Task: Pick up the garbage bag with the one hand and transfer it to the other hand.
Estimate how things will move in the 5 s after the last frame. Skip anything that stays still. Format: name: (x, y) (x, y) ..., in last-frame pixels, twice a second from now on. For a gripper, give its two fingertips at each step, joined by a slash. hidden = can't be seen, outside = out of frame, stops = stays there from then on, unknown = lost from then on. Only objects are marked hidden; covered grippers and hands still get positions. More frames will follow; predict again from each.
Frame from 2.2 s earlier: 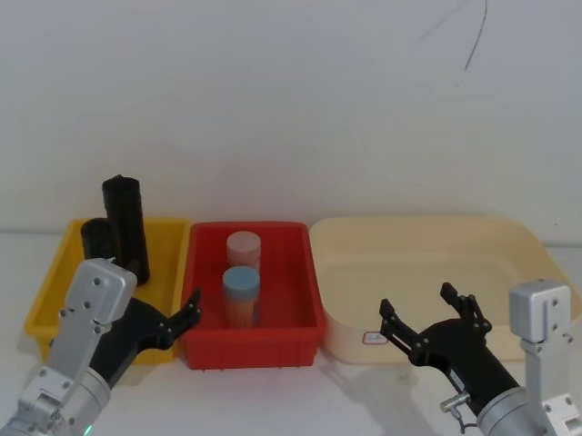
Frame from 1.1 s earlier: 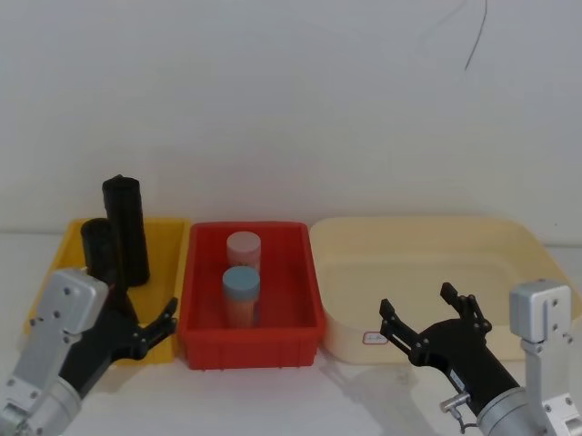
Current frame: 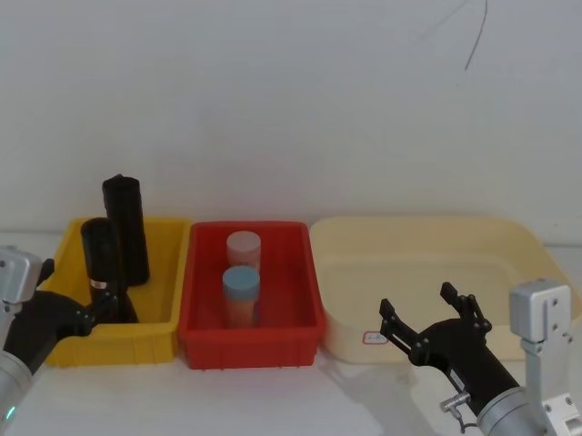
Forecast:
black garbage bag roll: (105, 272) (105, 272) (105, 272) (111, 269) (124, 241) (162, 205) (223, 199) (285, 218) (322, 238) (333, 243) (336, 244)
robot's left gripper: (53, 262)/(114, 282) (68, 246)/(125, 266) (83, 230)/(135, 249) (107, 226)/(136, 237) (121, 193)/(143, 203) (159, 148)/(180, 160) (229, 143)/(248, 157) (296, 167)/(312, 180) (330, 184)/(345, 196) (341, 189)/(355, 201) (344, 191)/(358, 203)
robot's right gripper: (383, 306)/(441, 289) (383, 306)/(441, 289) (383, 306)/(441, 289) (383, 306)/(441, 289) (383, 306)/(441, 289) (383, 306)/(441, 289) (383, 306)/(441, 289) (383, 306)/(441, 289) (383, 306)/(441, 289) (374, 299)/(431, 279) (337, 283)/(391, 254)

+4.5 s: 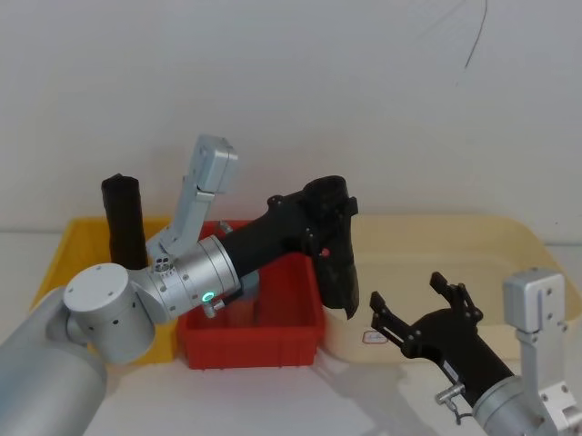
black garbage bag roll: (333, 243) (336, 244) (336, 245) (336, 245) (333, 246) (331, 248) (343, 242) (392, 225) (466, 226) (516, 287) (526, 299)
robot's left gripper: (341, 189)/(355, 201) (344, 191)/(358, 203) (345, 191)/(359, 203) (345, 191)/(359, 203) (345, 191)/(359, 203) (345, 191)/(359, 203) (342, 187)/(365, 206) (334, 182)/(372, 214) (334, 182)/(372, 214) (326, 180)/(365, 211) (273, 172)/(314, 199)
robot's right gripper: (374, 299)/(431, 279) (337, 283)/(391, 254) (324, 276)/(375, 247) (305, 271)/(354, 240) (291, 268)/(339, 238) (296, 264)/(326, 245) (310, 259)/(337, 244) (363, 233)/(390, 221) (436, 212)/(471, 199) (444, 211)/(494, 189) (401, 206)/(447, 175)

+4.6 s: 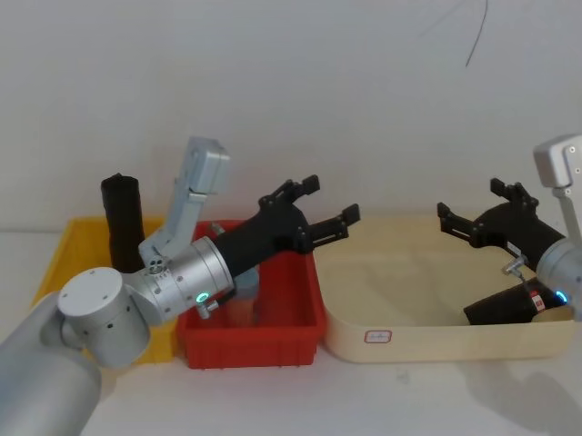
toothpick jar with blue lid: (241, 297) (241, 297) (241, 297) (241, 297) (241, 297) (241, 297) (241, 297) (241, 297) (240, 297) (239, 296) (245, 281)
robot's left gripper: (321, 179)/(360, 210) (258, 172)/(301, 197) (176, 180)/(223, 202) (149, 188)/(198, 209) (141, 190)/(190, 211) stops
robot's right gripper: (440, 210)/(490, 185) (390, 208)/(436, 175) (316, 237)/(354, 198) (250, 272)/(284, 233) (220, 286)/(251, 247) (208, 292)/(237, 253) (215, 288)/(245, 250) (220, 294)/(249, 254) (222, 300)/(250, 260) (224, 298)/(245, 268) (226, 289)/(245, 262)

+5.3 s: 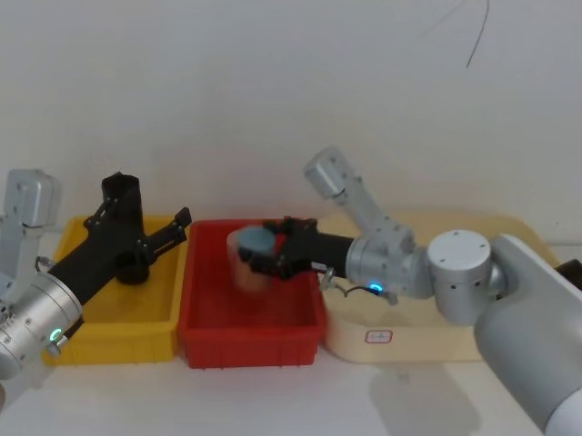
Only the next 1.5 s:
toothpick jar with blue lid: (256, 259) (316, 209) (385, 245) (416, 282)
robot's right gripper: (240, 255)/(262, 229) (303, 204)/(329, 181) (372, 228)/(407, 203) (395, 242)/(439, 212)

